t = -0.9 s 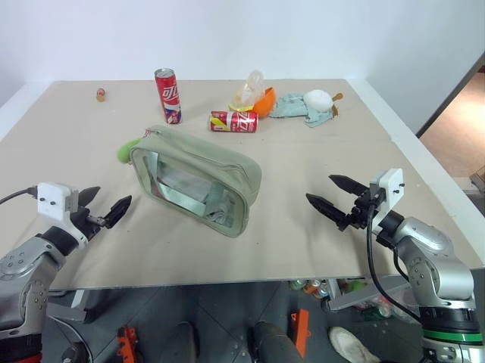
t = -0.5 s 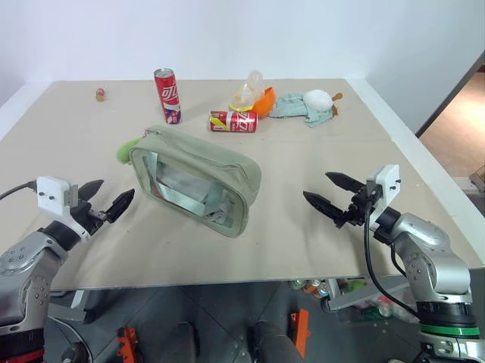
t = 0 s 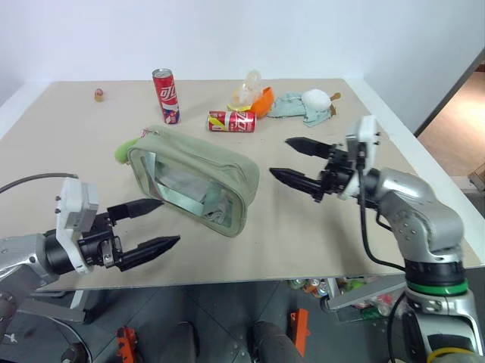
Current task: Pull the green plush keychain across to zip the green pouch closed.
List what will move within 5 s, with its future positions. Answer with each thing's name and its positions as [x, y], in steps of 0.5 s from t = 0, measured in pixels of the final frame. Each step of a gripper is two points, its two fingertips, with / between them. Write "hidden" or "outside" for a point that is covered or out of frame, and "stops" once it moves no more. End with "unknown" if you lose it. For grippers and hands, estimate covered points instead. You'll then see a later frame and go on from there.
green zippered pouch: [196, 180] [192, 181] [194, 179] [213, 175] [225, 172] [227, 173] [228, 175] [230, 177] [228, 180] stops
green plush keychain: [131, 150] [127, 151] [131, 150] [147, 152] [158, 154] [158, 158] [159, 162] [160, 165] [157, 167] [162, 165] [162, 164]
left gripper: [164, 202]/[180, 237] [193, 210]/[206, 247] [194, 210]/[208, 247] [196, 208]/[210, 244] [198, 203]/[211, 239] [199, 202]/[212, 238] [201, 201]/[213, 237] [202, 201]/[213, 237] [190, 196]/[203, 230] [157, 166]/[175, 194] [156, 158]/[167, 175]
right gripper: [285, 141]/[269, 169] [257, 160]/[248, 179] [261, 164]/[253, 173] [292, 133]/[280, 151] [322, 112]/[308, 136] [312, 134]/[300, 152] [301, 155]/[292, 167] [293, 174]/[286, 181] [287, 179]/[283, 186] [290, 184]/[286, 189] [290, 181]/[286, 187]

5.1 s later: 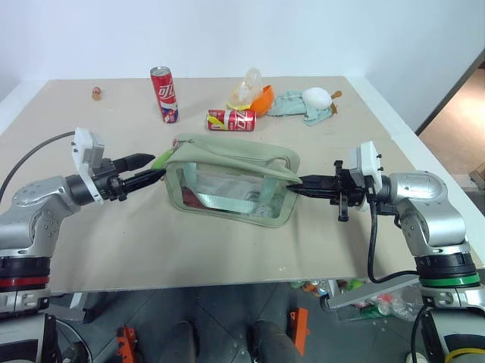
green zippered pouch: [232, 180] [233, 180] [235, 181] [234, 181] [233, 180] [233, 180] [234, 180] [239, 181] [242, 181] [245, 182] [251, 175]
green plush keychain: [162, 163] [160, 161] [218, 116] [224, 138] [223, 145] [221, 144] [223, 143] [228, 144] [232, 143] [233, 144] [292, 133]
left gripper: [155, 157]/[166, 171] [158, 162]/[160, 164] [211, 116]/[214, 119] [221, 128]/[225, 151] [189, 135]/[198, 166] [166, 152]/[182, 174] [175, 165]/[180, 172] [182, 169]/[185, 172] [186, 168]/[189, 171] [188, 167]/[191, 170] [193, 163]/[196, 166]
right gripper: [290, 181]/[286, 187] [293, 181]/[289, 187] [295, 181]/[291, 188] [295, 180]/[291, 186] [293, 178]/[289, 184] [292, 178]/[288, 184] [295, 170]/[287, 187] [271, 92]/[261, 122] [239, 126]/[230, 143] [236, 133]/[231, 139] [297, 122]/[292, 127]

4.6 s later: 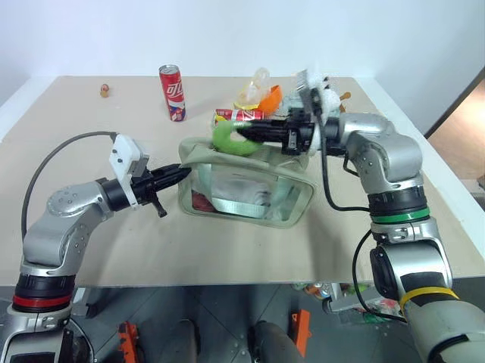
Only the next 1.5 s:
green zippered pouch: [246, 182] [252, 173] [256, 167] [252, 171]
green plush keychain: [236, 138] [305, 131] [361, 126] hidden
left gripper: [189, 166]/[192, 169] [195, 162]/[198, 165] [199, 159]/[202, 162] [197, 159]/[199, 162]
right gripper: [240, 126]/[236, 131] [311, 121]/[306, 126] [354, 131]/[350, 136] [302, 183]/[300, 188]

